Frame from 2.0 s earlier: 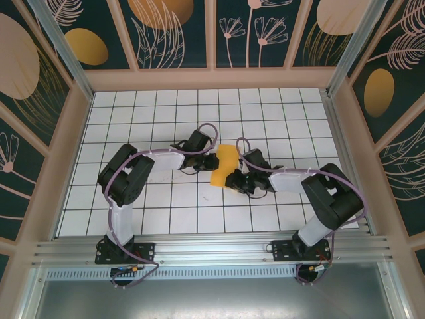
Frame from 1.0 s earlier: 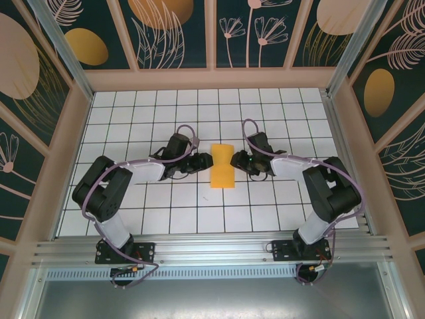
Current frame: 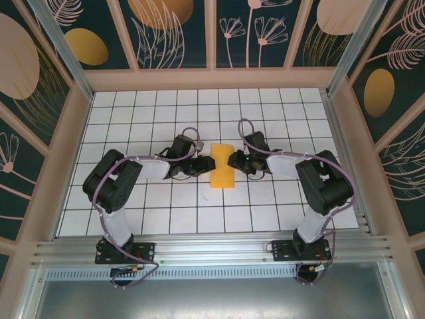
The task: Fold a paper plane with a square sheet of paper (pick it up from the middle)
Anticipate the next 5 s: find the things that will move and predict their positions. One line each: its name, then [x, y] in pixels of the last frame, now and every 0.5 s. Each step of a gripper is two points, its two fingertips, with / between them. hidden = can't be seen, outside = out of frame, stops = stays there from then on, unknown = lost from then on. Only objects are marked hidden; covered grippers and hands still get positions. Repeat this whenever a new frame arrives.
orange folded paper: [222, 165] [222, 165] [221, 165] [219, 165] [217, 166] [217, 166] [216, 166] [214, 167] [211, 168] stops
robot's left gripper: [209, 169]/[215, 167] [212, 170]/[217, 167] [214, 168]/[215, 168] [212, 168]/[213, 167] [211, 170]/[212, 169] [211, 169]/[211, 168] [211, 168]/[212, 167] [196, 164]/[208, 158] [182, 164]/[188, 160] [194, 171]/[196, 170] [197, 176]/[198, 175]
robot's right gripper: [230, 163]/[236, 166] [229, 163]/[235, 166] [229, 161]/[236, 163] [217, 180]/[228, 176] [205, 187]/[214, 178] [207, 182]/[213, 177] [211, 181]/[212, 180] [210, 179]/[211, 179] [203, 175]/[203, 175] stops

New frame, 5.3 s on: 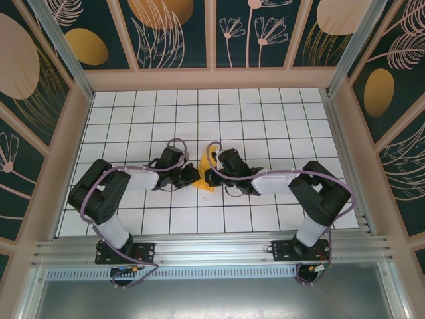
robot's left gripper: [199, 178]/[200, 178] [199, 178]/[200, 178] [199, 178]/[200, 178] [199, 178]/[200, 177] [199, 178]/[200, 177] [199, 178]/[200, 177] [199, 178]/[200, 177] [199, 178]/[200, 177] [199, 178]/[200, 177] [199, 178]/[201, 177] [200, 167]/[202, 167]
robot's right gripper: [205, 176]/[206, 176] [211, 174]/[211, 174] [210, 173]/[210, 173] [213, 172]/[213, 172] stops

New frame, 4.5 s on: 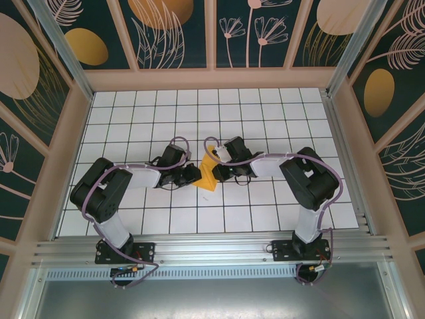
robot's left gripper: [199, 178]/[201, 177] [200, 167]/[202, 167] [206, 166]/[207, 165] [204, 168]/[205, 168] [203, 170]/[204, 169] [203, 169]/[205, 167] [204, 166]/[206, 165] [203, 163]/[205, 162] [202, 163]/[204, 162] [200, 162]/[204, 161] [204, 164]/[206, 163]

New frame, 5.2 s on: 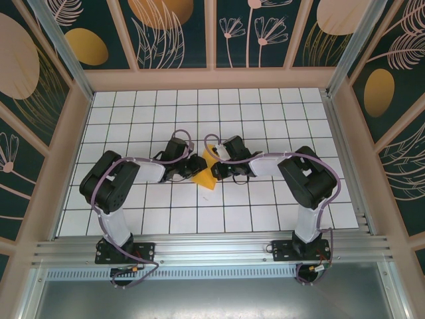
robot's right gripper: [212, 172]/[213, 172] [211, 173]/[214, 172] [211, 164]/[214, 163] [205, 176]/[205, 176] [202, 177]/[203, 177] [206, 180]/[206, 180] [206, 180]/[206, 180] [206, 180]/[206, 180] [208, 185]/[209, 185] stops

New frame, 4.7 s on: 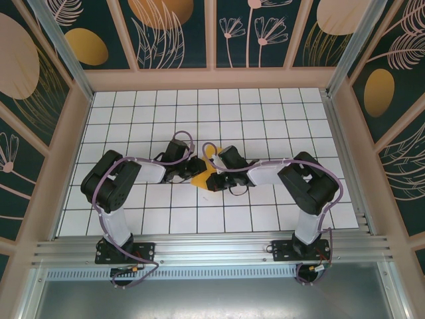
robot's right gripper: [208, 187]/[208, 187] [209, 187]/[210, 186] [211, 186]/[211, 186] [203, 179]/[204, 178] [208, 186]/[209, 186] [213, 187]/[214, 187] [216, 189]/[217, 189] [208, 171]/[209, 171] [213, 182]/[214, 182] [216, 179]/[217, 179] [207, 181]/[208, 182]

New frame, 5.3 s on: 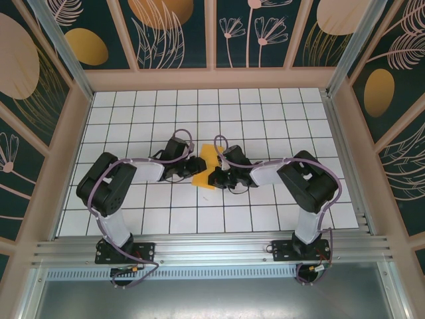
robot's left gripper: [202, 169]/[206, 167] [206, 171]/[208, 170] [206, 173]/[208, 171] [203, 169]/[206, 167] [200, 163]/[204, 161] [196, 152]/[199, 150] [207, 162]/[209, 161] [207, 166]/[208, 165] stops

